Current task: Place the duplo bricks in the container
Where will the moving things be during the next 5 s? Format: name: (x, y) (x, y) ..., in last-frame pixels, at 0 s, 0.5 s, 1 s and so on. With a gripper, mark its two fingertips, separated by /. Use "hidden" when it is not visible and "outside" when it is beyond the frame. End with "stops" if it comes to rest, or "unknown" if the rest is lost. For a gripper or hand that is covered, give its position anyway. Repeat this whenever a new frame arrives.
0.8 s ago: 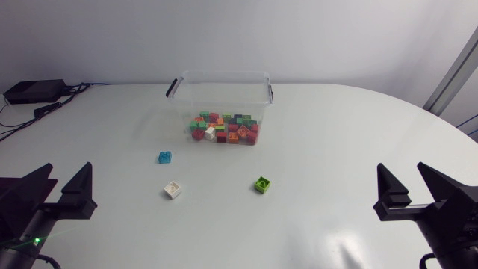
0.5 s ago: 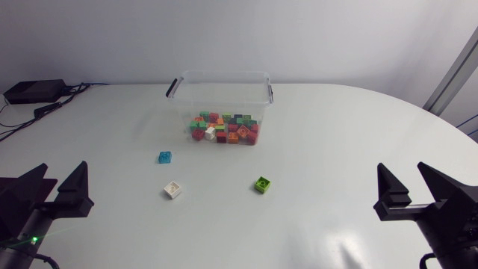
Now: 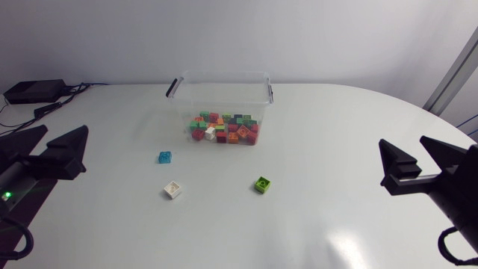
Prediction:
white duplo brick: (173, 190) (173, 190) (173, 190) hidden (173, 190) (170, 188) (177, 123) (187, 72) (208, 112) (213, 120) (213, 120)
lime green duplo brick: (262, 185) (262, 185) (262, 185) (262, 185) (262, 185) (262, 185) hidden (262, 181) (258, 122) (248, 79) (241, 86)
robot's left gripper: (47, 132)/(90, 133) (117, 154)/(147, 167) (153, 172)/(175, 188) (161, 185)/(178, 199) (168, 187)/(178, 196) (168, 188)/(174, 194) (172, 126)/(180, 130) (183, 75)/(192, 77) (190, 71)/(209, 73) (143, 68)/(167, 77) (136, 103)/(153, 122)
robot's right gripper: (375, 146)/(418, 144) (345, 152)/(381, 146) (329, 164)/(361, 143) (304, 174)/(327, 151) (278, 186)/(297, 164) (260, 194)/(275, 173) (256, 195)/(269, 178) (262, 189)/(267, 182) (253, 130)/(261, 124) (244, 88)/(253, 84) (239, 79)/(247, 75)

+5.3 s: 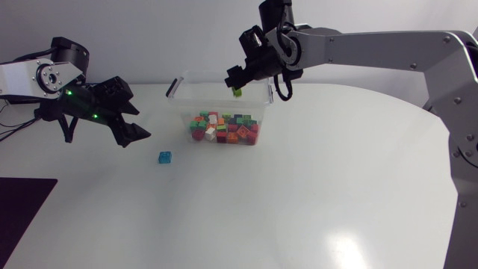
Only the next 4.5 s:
lime green duplo brick: (237, 90) (232, 119) stops
translucent blue duplo brick: (165, 157) (165, 157) (165, 157) (163, 160) hidden hidden hidden (199, 108) (196, 116) (196, 116)
robot's left gripper: (140, 116)/(151, 139) (153, 136)/(154, 160) (167, 145)/(164, 166) (167, 156)/(166, 164) (151, 125)/(150, 134) (190, 60)/(196, 69) (205, 52)/(212, 58) (173, 51)/(198, 64) (65, 38)/(108, 52) (21, 89)/(71, 99)
robot's right gripper: (229, 82)/(246, 74) (234, 68)/(263, 53) (263, 103)/(293, 84) (294, 117)/(326, 96) (341, 113)/(380, 98) (354, 132)/(396, 117) (360, 140)/(404, 125) (372, 140)/(420, 126) (378, 147)/(427, 135) (389, 161)/(440, 153)

